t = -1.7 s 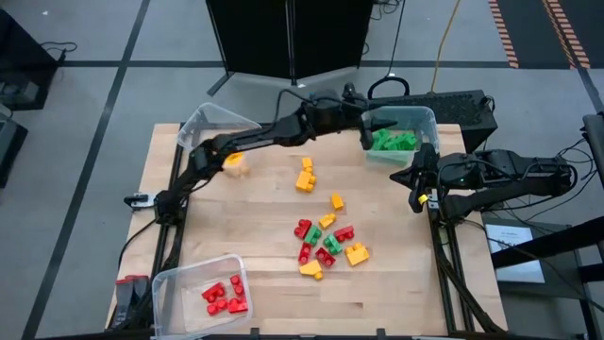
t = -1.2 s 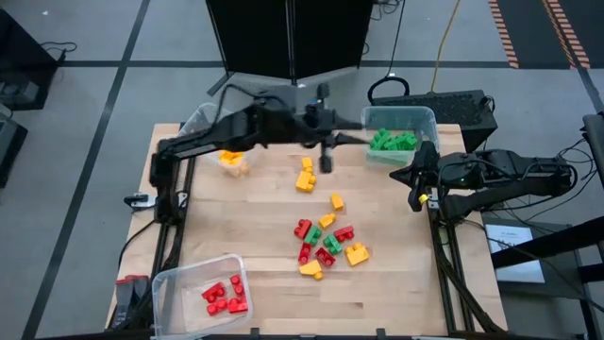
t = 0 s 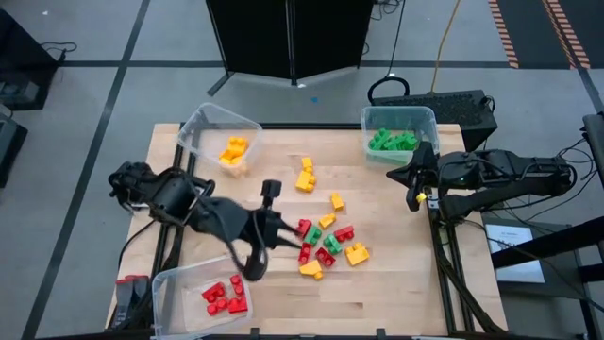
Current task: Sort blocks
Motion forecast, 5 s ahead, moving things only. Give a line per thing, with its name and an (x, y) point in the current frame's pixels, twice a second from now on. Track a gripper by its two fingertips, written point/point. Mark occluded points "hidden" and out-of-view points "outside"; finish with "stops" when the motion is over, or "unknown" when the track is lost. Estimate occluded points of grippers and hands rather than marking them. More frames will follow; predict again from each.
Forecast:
robot's left gripper: (304, 233)/(304, 233) (295, 256)/(295, 256) (277, 271)/(277, 271) (273, 264)/(273, 264) (277, 207)/(277, 207) (288, 184)/(288, 184) (284, 200)/(284, 200) (270, 196)/(270, 196) (281, 197)/(281, 197) (318, 222)/(318, 222) (324, 243)/(324, 243)
robot's right gripper: (387, 174)/(387, 174) (386, 175)/(386, 174) (386, 174)/(386, 173) (386, 171)/(386, 171) (386, 172)/(386, 171) (377, 177)/(378, 176) (361, 224)/(361, 223) (357, 248)/(356, 232) (368, 253)/(368, 245) (390, 241)/(390, 240) (401, 232)/(401, 225)

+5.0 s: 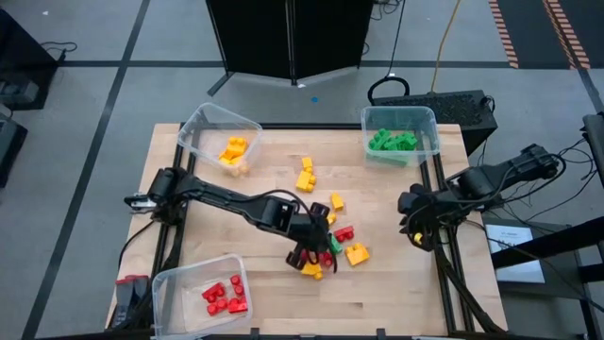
red block: (325, 257) (325, 257) (325, 258) (325, 258) hidden hidden hidden hidden hidden (205, 295) (199, 298)
robot's left gripper: (324, 243)/(324, 243) (342, 220)/(342, 220) (343, 233)/(343, 234) (337, 235)/(333, 250) (338, 250)/(331, 264) (334, 252)/(328, 264) (329, 254)/(328, 255) (331, 251)/(330, 253) (310, 238)/(310, 240) (234, 270)/(233, 272) (195, 294)/(195, 296)

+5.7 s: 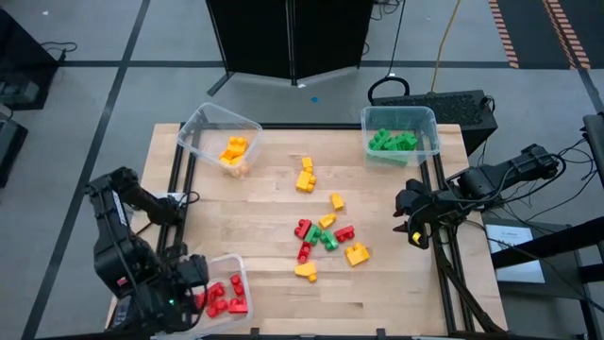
robot's left gripper: (196, 287)/(197, 301) (255, 234)/(257, 248) (263, 243)/(254, 264) (169, 331)/outside outside outside (78, 331)/outside (31, 274)/(4, 312) outside outside outside
robot's right gripper: (394, 229)/(395, 216) (372, 234)/(368, 219) (395, 219)/(385, 199) (388, 232)/(377, 213) (376, 228)/(368, 209) (367, 217)/(361, 199) (363, 208)/(358, 191) (362, 205)/(357, 188) (360, 200)/(357, 184) (358, 192)/(355, 176) (356, 183)/(355, 167)

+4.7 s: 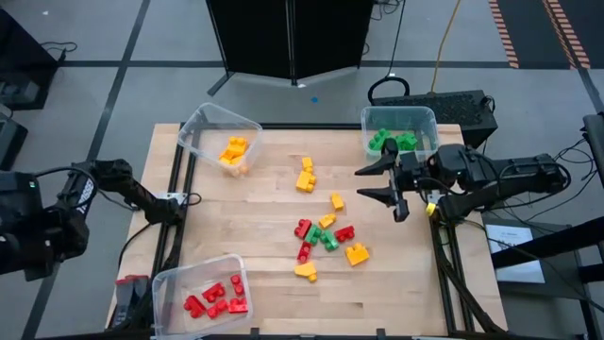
robot's left gripper: outside outside outside outside outside outside outside outside (28, 196)/(5, 229) (136, 167)/(130, 193) (208, 176)/(214, 199)

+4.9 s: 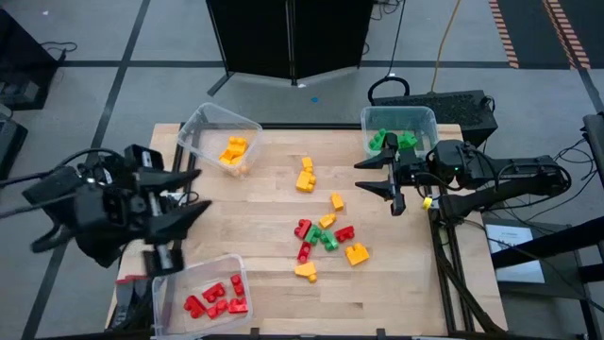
robot's left gripper: (197, 173)/(202, 197) (235, 181)/(242, 201) (254, 169)/(263, 184) (280, 183)/(286, 196) (306, 202)/(309, 215) (328, 192)/(333, 203) (341, 192)/(339, 201) (344, 195)/(338, 202) (342, 198)/(334, 203) (341, 199)/(334, 204) (338, 206)/(337, 207)
robot's right gripper: (355, 182)/(354, 166) (355, 182)/(354, 166) (352, 192)/(351, 178) (361, 231)/(359, 218) (391, 248)/(388, 235) (411, 242)/(410, 229) (414, 235)/(413, 222) stops

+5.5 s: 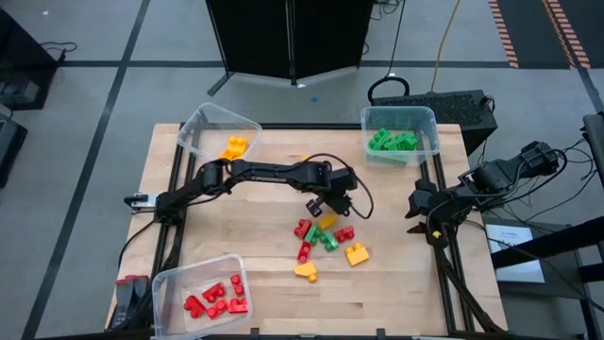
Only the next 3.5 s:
robot's left gripper: (340, 199)/(339, 199) (340, 179)/(340, 180) (293, 139)/(293, 140) (251, 97)/(251, 97) (228, 116)/(228, 116) (221, 134)/(223, 135) (219, 137)/(231, 143) (239, 152)/(250, 157)

